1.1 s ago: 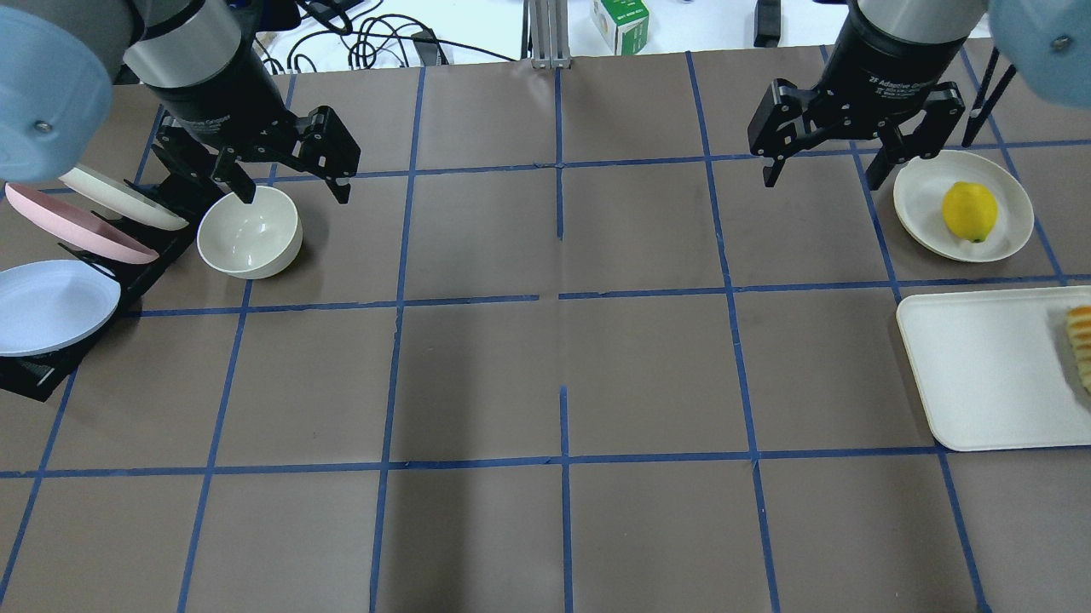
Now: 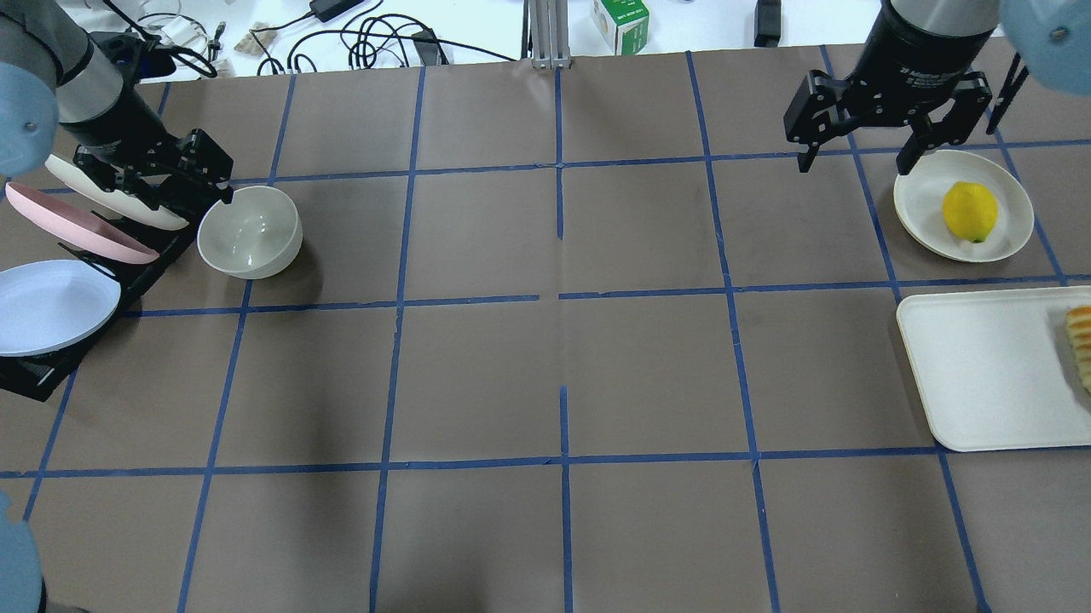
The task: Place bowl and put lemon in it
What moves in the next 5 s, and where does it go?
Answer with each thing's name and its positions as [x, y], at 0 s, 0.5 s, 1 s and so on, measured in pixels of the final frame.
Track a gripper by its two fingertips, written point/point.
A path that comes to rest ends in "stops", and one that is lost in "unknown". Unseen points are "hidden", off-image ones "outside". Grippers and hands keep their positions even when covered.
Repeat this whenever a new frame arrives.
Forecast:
white bowl: [249, 233] [250, 232] [252, 231] [254, 230] [258, 230] [263, 230] [269, 240] [278, 225] [360, 209] [496, 221] [564, 279]
yellow lemon: [968, 211] [968, 211] [968, 211] [968, 211] [968, 211] [968, 211] [973, 211] [1004, 182] [1016, 153] [943, 141] [831, 142]
robot's left gripper: [163, 204]/[229, 198] [175, 217]/[234, 214] [188, 227]/[243, 225] [206, 242]/[246, 240] [206, 240]/[245, 238] [208, 241]/[246, 239] [227, 240]/[227, 240] [235, 222]/[235, 222] [366, 207]/[366, 207] [503, 248]/[503, 248] [514, 280]/[514, 280]
robot's right gripper: [804, 169]/[895, 171] [897, 152]/[980, 157] [932, 161]/[1005, 164] [944, 183]/[1010, 184] [949, 195]/[1012, 194] [942, 205]/[1002, 206] [949, 208]/[991, 208] [982, 171]/[1029, 171] [967, 142]/[1016, 143] [879, 131]/[929, 135] [805, 137]/[855, 141]

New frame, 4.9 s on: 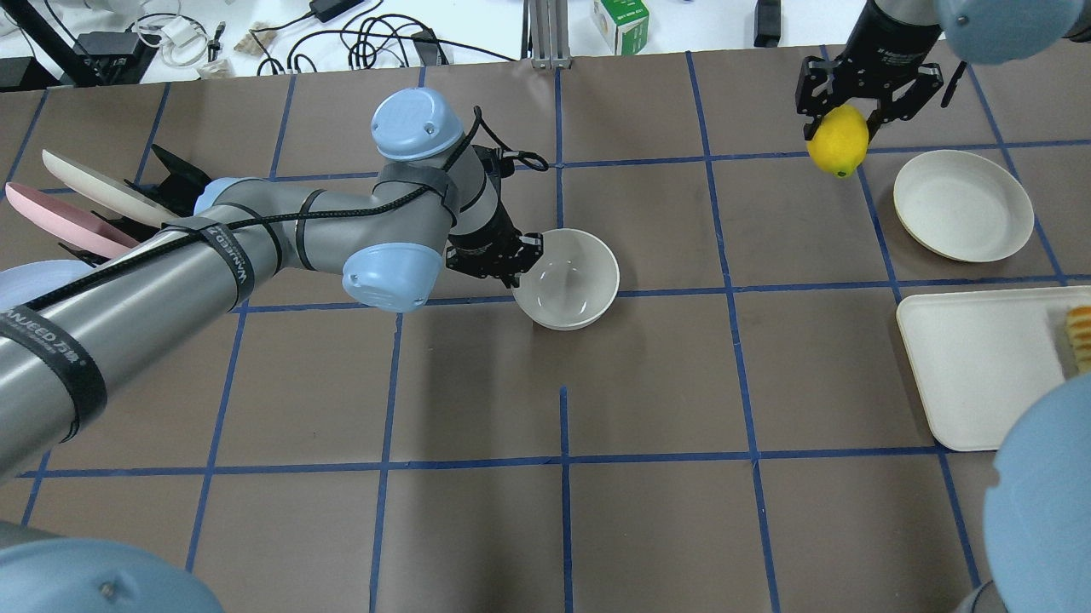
yellow lemon: [837, 141] [789, 146] [711, 170] [612, 210] [580, 237] [566, 270] [560, 288] stops
robot's left gripper: [514, 281]/[514, 281] [479, 256]/[511, 251] [344, 205]/[415, 196] [253, 202]/[337, 191] [238, 202]/[323, 188] [235, 200]/[320, 187] stops
robot's right gripper: [811, 137]/[861, 140] [749, 144]/[798, 149] [659, 170]/[708, 177] [576, 213]/[622, 219] [538, 245]/[581, 251] [541, 274]/[583, 280] [543, 286]/[584, 292] [546, 288]/[588, 294] [540, 271]/[600, 281] [598, 209]/[666, 224] [716, 183]/[798, 190]

